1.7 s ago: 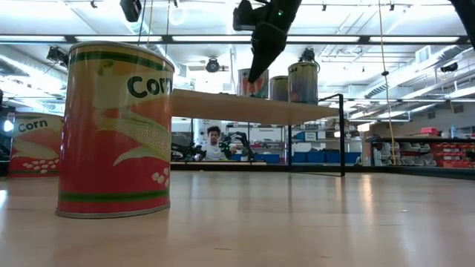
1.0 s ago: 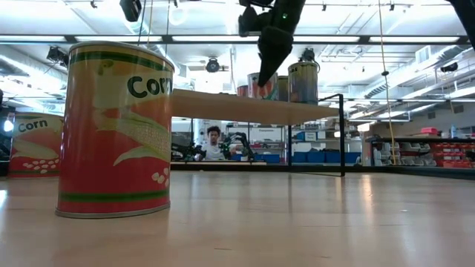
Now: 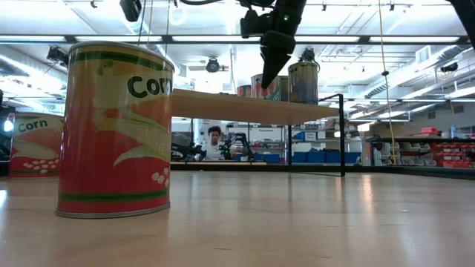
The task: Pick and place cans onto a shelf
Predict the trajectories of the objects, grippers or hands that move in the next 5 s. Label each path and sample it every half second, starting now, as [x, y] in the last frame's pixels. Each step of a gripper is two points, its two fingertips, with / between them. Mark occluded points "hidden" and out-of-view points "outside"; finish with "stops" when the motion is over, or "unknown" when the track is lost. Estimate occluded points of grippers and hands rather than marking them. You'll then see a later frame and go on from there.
pink and blue can: hidden hidden hidden hidden hidden hidden hidden [334, 50] [249, 41] [220, 53] [213, 67]
robot's right gripper: [264, 88]/[263, 86] [263, 74]/[264, 74] outside/[270, 9] outside outside outside outside [393, 46]/[373, 71] [238, 14]/[244, 26] [223, 65]/[228, 68] [218, 73]/[225, 77]

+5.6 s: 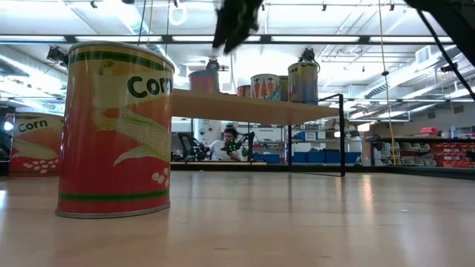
pink and blue can: [204, 84] [206, 84] [209, 85] [212, 87] [217, 91] stops
robot's left gripper: outside [179, 38]/[182, 24] [197, 81]/[200, 78] [208, 87]/[211, 85] [209, 82]/[212, 80] [211, 83]/[213, 81] outside outside [98, 53]/[116, 45] [111, 93]/[135, 91] [111, 130]/[134, 132]
robot's right gripper: [214, 52]/[224, 57] outside outside outside outside outside outside outside outside outside/[243, 0] outside/[243, 12]

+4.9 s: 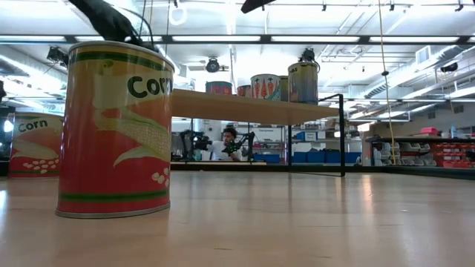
robot's left gripper: [112, 124]/[135, 126] [113, 144]/[135, 144] [116, 151]/[138, 150] [113, 152]/[136, 152] [114, 152]/[136, 152] [108, 153]/[134, 153] [106, 156]/[133, 156] [112, 151]/[133, 151] [140, 74]/[158, 67] [173, 28]/[190, 10] [196, 69]/[216, 57]
robot's right gripper: outside/[243, 10] [228, 2]/[244, 20] [229, 8]/[244, 24] [229, 12]/[245, 27] [229, 12]/[245, 27] [229, 11]/[245, 28] [228, 10]/[245, 27] outside/[261, 11] outside/[275, 0] outside outside

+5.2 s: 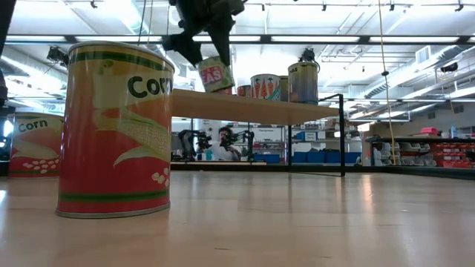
peas can: [216, 74] [222, 78] [224, 82] stops
robot's left gripper: [205, 74]/[225, 64] [209, 75]/[231, 63] [214, 68]/[238, 53] [179, 55]/[194, 42] [199, 71]/[209, 66] [200, 72]/[209, 68] [207, 73]/[216, 68] [207, 76]/[216, 71] [194, 21]/[200, 11] [64, 18]/outside [38, 83]/[55, 83]

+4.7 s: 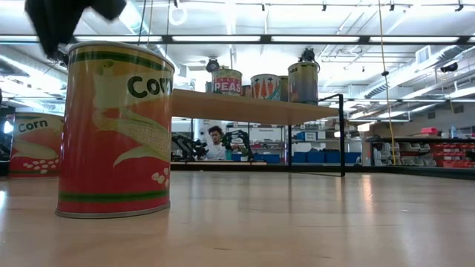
corn can: [36, 145] [36, 145] [38, 145] [45, 132] [67, 69] [158, 13] [172, 67] [168, 76] [173, 78] [176, 79] [177, 79]
robot's left gripper: [49, 55]/[62, 44] [33, 96]/[51, 98] [35, 118]/[55, 121] [47, 134]/[69, 136] [74, 56]/[93, 39] [150, 19]/[167, 1] [166, 67]/[182, 60] [162, 79]/[179, 72] [168, 80]/[184, 73] [167, 80]/[187, 72] [159, 48]/[177, 31]
robot's right gripper: outside outside outside outside outside/[271, 4] outside/[270, 13] outside outside outside outside outside

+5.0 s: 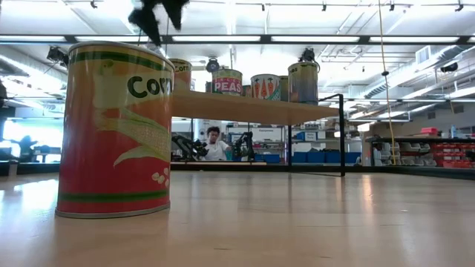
corn can: [117, 130] [117, 130] [110, 131] [101, 131] [118, 134] [119, 134] [133, 129] [159, 118] [170, 98] [185, 44] [197, 29]
robot's left gripper: [159, 48]/[177, 31] outside outside [41, 54]/outside [70, 93]/[45, 39] [77, 110]/[27, 90] [128, 112]/[93, 81] [157, 105]/[126, 81] [169, 91]/[145, 59] [179, 0]/outside [177, 30]/[193, 16]
robot's right gripper: outside outside/[284, 12] [253, 36]/[236, 63] [174, 101]/[188, 110] [131, 95]/[160, 110] [126, 90]/[155, 111] [123, 86]/[156, 116] [132, 87]/[161, 114] [215, 49]/[215, 89] [273, 1]/[266, 40] outside/[292, 34]

